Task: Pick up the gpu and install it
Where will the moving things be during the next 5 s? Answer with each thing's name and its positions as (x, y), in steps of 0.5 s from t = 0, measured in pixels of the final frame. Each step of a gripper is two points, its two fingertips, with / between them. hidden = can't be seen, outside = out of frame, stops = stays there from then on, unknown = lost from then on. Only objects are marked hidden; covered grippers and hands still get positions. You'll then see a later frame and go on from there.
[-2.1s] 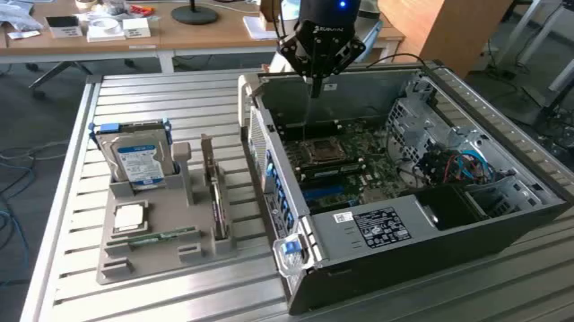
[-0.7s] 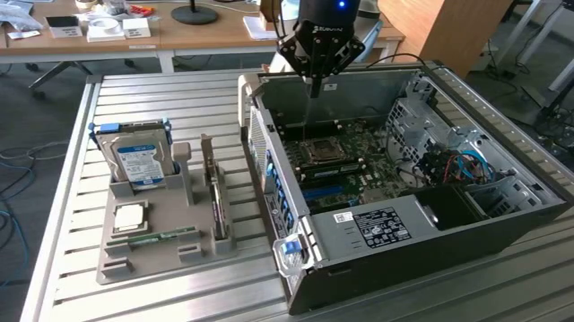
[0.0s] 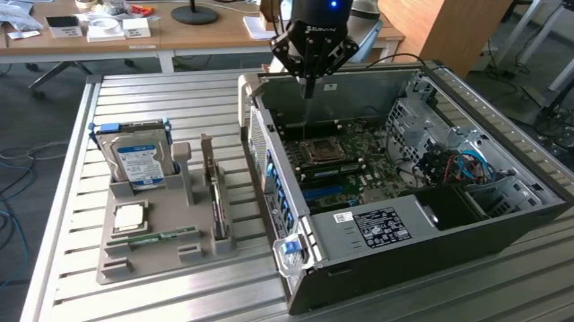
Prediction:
gripper: (306, 92)/(306, 92) (302, 92)/(302, 92) (299, 93)/(298, 93) (296, 93)/(295, 93) (294, 93)/(293, 93) (292, 93)/(292, 93) (292, 93)/(292, 93) (292, 93)/(291, 93) (289, 94)/(289, 94) stops

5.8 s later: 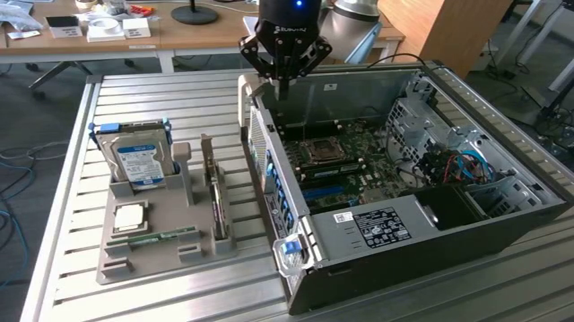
gripper: (281, 95)/(280, 95) (277, 95)/(277, 95) (275, 95)/(274, 95) (272, 96)/(271, 96) (268, 96)/(268, 96) (265, 97)/(264, 97) (262, 97)/(262, 97) (259, 97)/(259, 97) (258, 97)/(257, 97) stops

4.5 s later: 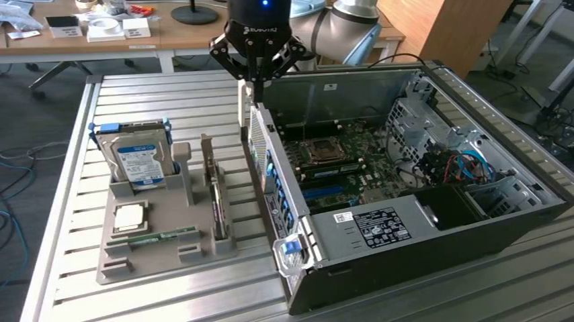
gripper: (256, 98)/(256, 98) (254, 98)/(253, 98) (250, 98)/(250, 98) (246, 99)/(246, 99) (245, 99)/(245, 99) (245, 99)/(244, 99) (243, 99)/(243, 99) (240, 99)/(239, 99) (235, 100)/(235, 100) (231, 100)/(230, 100) (225, 101)/(225, 101)

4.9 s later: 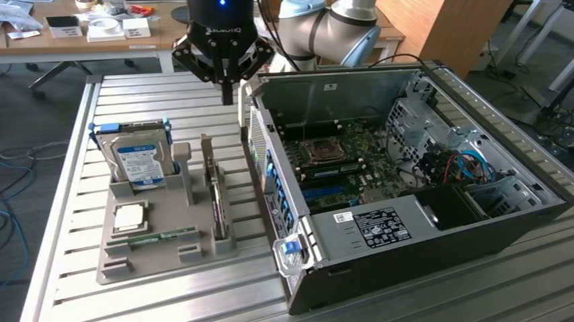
gripper: (227, 101)/(226, 101) (220, 102)/(219, 102) (216, 102)/(216, 102) (213, 103)/(213, 103) (212, 103)/(212, 103) (212, 103)/(212, 103) (212, 105)/(211, 105) (211, 105)/(211, 106) (210, 108)/(210, 108) (211, 112)/(210, 112) (211, 114)/(210, 114)

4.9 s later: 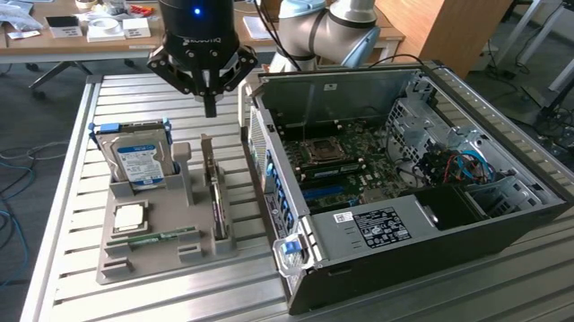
gripper: (211, 114)/(210, 114) (211, 115)/(210, 115) (210, 116)/(210, 116) (210, 117)/(210, 117) (210, 118)/(209, 118) (209, 118)/(209, 118) (209, 120)/(208, 120) (208, 122)/(208, 122) (208, 124)/(208, 125) (208, 128)/(208, 128) (208, 132)/(208, 132)

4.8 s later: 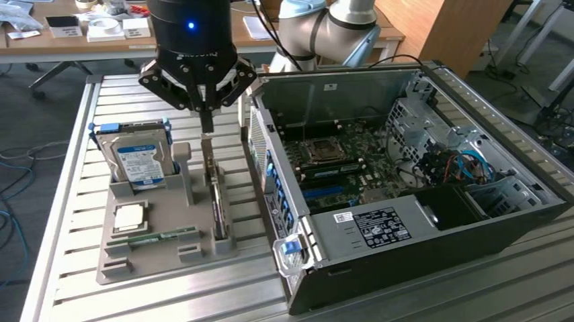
gripper: (208, 130)/(208, 130) (209, 134)/(208, 134) (209, 139)/(208, 139) (209, 141)/(208, 141) (207, 141)/(207, 141) (206, 142)/(206, 142) (206, 142)/(206, 142) (207, 142)/(206, 142) (212, 142)/(201, 143) (219, 141)/(193, 143) (219, 141)/(193, 143)

